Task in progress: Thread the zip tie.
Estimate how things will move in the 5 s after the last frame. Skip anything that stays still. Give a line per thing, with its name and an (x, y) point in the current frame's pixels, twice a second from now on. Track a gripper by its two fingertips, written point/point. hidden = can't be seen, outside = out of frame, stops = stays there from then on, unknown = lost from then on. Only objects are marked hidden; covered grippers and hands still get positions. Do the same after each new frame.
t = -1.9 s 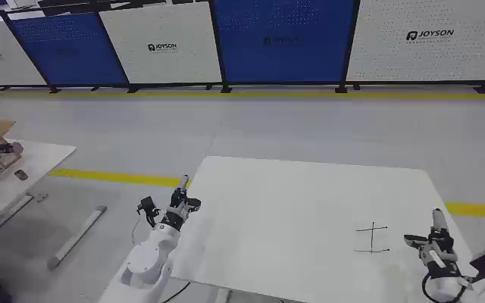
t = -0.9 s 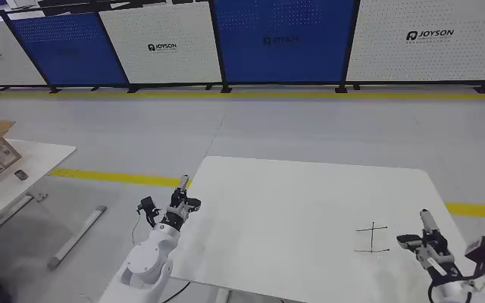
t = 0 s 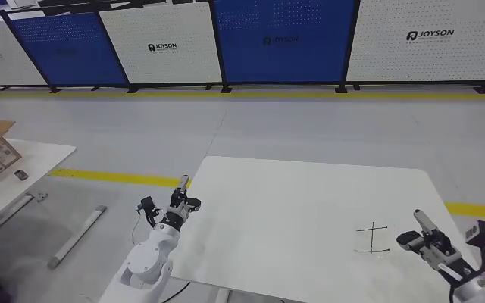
robot's right gripper: (417, 211)/(400, 234) (407, 216)/(393, 237) (406, 216)/(393, 237) (403, 214)/(397, 238) (403, 214)/(397, 238) (380, 223)/(385, 249) (382, 220)/(385, 248) (390, 223)/(407, 259) (389, 223)/(405, 259) (376, 230)/(404, 262) (377, 228)/(404, 259)

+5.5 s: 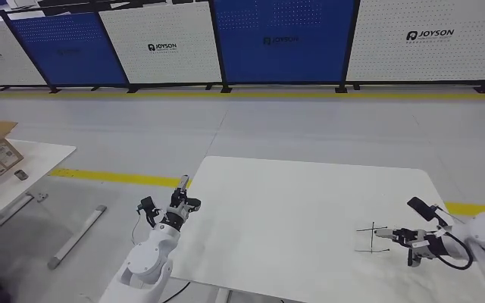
black zip tie: (372, 251) (372, 251) (372, 251) (372, 251) (371, 251) (371, 251) (373, 251) (374, 250) (376, 249) (376, 245) (373, 238)
robot's right gripper: (375, 231)/(408, 259) (373, 231)/(406, 257) (377, 238)/(403, 256) (380, 243)/(397, 254) (382, 246)/(390, 251) (385, 247)/(385, 248) (387, 248)/(387, 248) (385, 247)/(389, 249) (389, 247)/(389, 247) (392, 242)/(392, 242) (390, 242)/(390, 242)

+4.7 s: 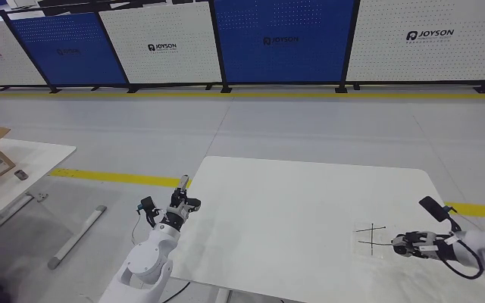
black zip tie: (376, 244) (371, 233) (365, 239) (348, 239) (339, 239) (331, 236) (318, 236) (311, 234) (308, 226) (307, 226) (305, 224)
robot's right gripper: (392, 242)/(392, 243) (387, 233)/(388, 233) (381, 238)/(381, 239) (359, 235)/(360, 235) (354, 237)/(354, 237) (350, 233)/(350, 233) (328, 234)/(328, 234) (326, 229)/(326, 229) (321, 222)/(321, 222) (320, 221)/(320, 221) (314, 220)/(314, 220)

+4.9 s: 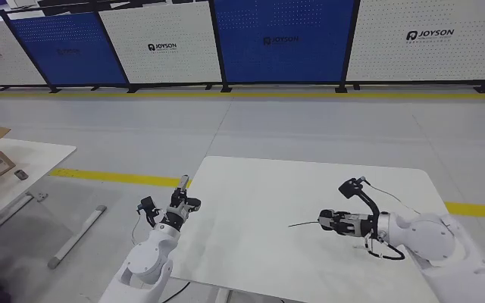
black zip tie: (305, 223) (302, 224) (304, 211) (301, 212) (308, 204) (305, 208) (301, 199) (301, 199) (297, 199) (294, 200) (292, 201)
robot's left gripper: (195, 198)/(185, 172) (195, 198)/(185, 172) (195, 198)/(185, 172) (195, 198)/(185, 172) (195, 198)/(185, 172) (195, 198)/(185, 172) (195, 198)/(185, 172) (195, 198)/(185, 172) (195, 198)/(185, 172) (195, 198)/(185, 172) (230, 224)/(223, 189)
robot's right gripper: (317, 219)/(318, 219) (314, 220)/(315, 220) (315, 209)/(315, 209) (313, 210)/(313, 210) (319, 204)/(320, 203) (316, 205)/(317, 204) (311, 198)/(312, 198) (311, 198)/(311, 198) (306, 197)/(307, 196) stops

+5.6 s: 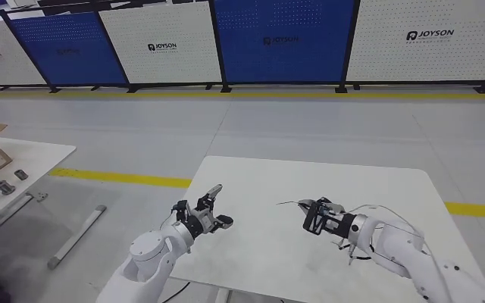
black zip tie: (289, 202) (282, 203) (277, 204) (274, 207) stops
robot's left gripper: (230, 217)/(220, 181) (239, 221)/(229, 184) (252, 231)/(242, 191) (260, 229)/(250, 187) (263, 224)/(254, 184) (266, 224)/(256, 183) (268, 226)/(259, 185) (270, 216)/(263, 193) (271, 206)/(271, 205) (275, 220)/(267, 191) (275, 212)/(270, 194)
robot's right gripper: (298, 202)/(299, 201) (290, 202)/(290, 202) (284, 204)/(284, 204) (279, 206)/(279, 206) stops

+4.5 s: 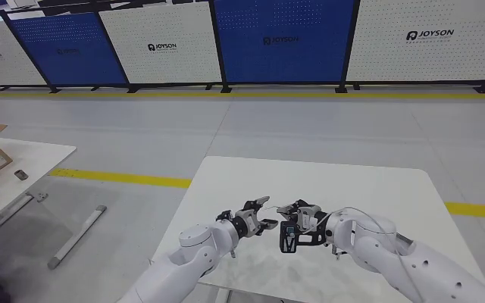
black zip tie: (273, 207) (273, 207) (273, 207) (271, 206) (266, 207) (263, 209) (261, 211) stops
robot's left gripper: (275, 220)/(267, 191) (275, 212)/(270, 194) (273, 204)/(273, 203) (270, 202)/(269, 202) (263, 202)/(263, 201) (263, 204)/(263, 203) (259, 208)/(259, 207) stops
robot's right gripper: (279, 206)/(279, 206) (279, 206)/(279, 206) (279, 206)/(279, 206) (279, 210)/(279, 205) (295, 233)/(306, 188) (292, 239)/(304, 192) (283, 228)/(304, 190) (280, 228)/(302, 194) (289, 214)/(301, 211) (296, 215)/(302, 221) (297, 215)/(302, 229)

